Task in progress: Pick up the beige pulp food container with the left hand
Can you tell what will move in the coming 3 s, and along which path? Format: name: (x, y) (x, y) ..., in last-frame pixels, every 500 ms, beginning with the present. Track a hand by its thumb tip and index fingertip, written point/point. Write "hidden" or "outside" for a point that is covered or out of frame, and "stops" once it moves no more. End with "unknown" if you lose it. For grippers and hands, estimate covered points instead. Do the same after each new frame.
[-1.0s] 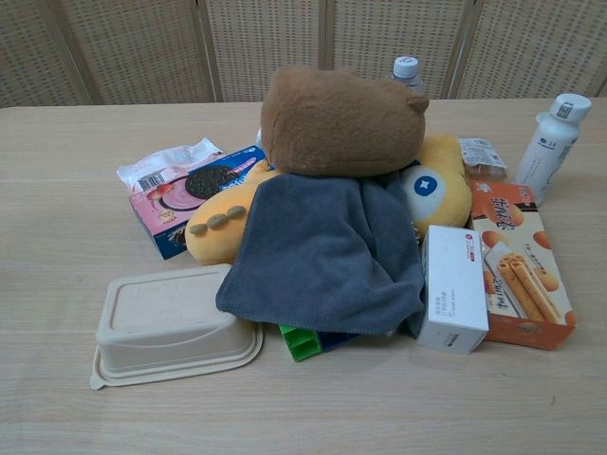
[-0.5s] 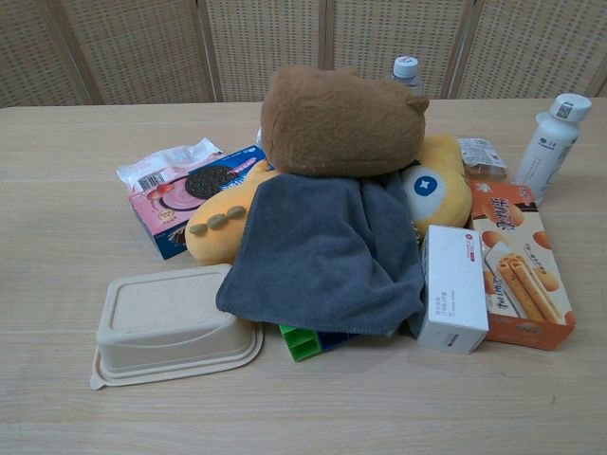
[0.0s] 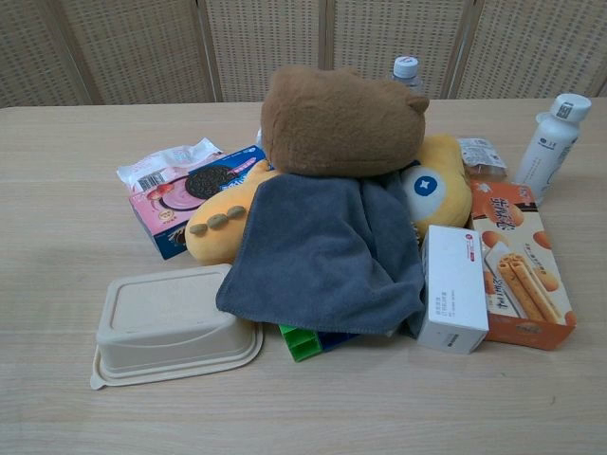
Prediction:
beige pulp food container: (176, 325) (176, 325) (176, 325) (176, 325) (172, 323) (142, 233) (101, 54)
orange dinosaur plush toy: (241, 212) (241, 212) (241, 212) (241, 212) (240, 210) (234, 196) (215, 176)
brown capybara plush toy: (341, 122) (341, 122) (341, 122) (341, 122) (342, 122) (342, 127) (340, 149)
blue-gray towel: (326, 256) (326, 256) (326, 256) (326, 256) (326, 255) (328, 256) (329, 270)
pink and blue Oreo box: (205, 200) (205, 200) (205, 200) (205, 200) (204, 199) (202, 195) (197, 190)
left robot hand: outside (0, 327)/(44, 214) (76, 355)/(145, 242) (130, 364)/(185, 258) (152, 348)/(190, 261) (125, 247)/(159, 175) (74, 62)/(119, 0)

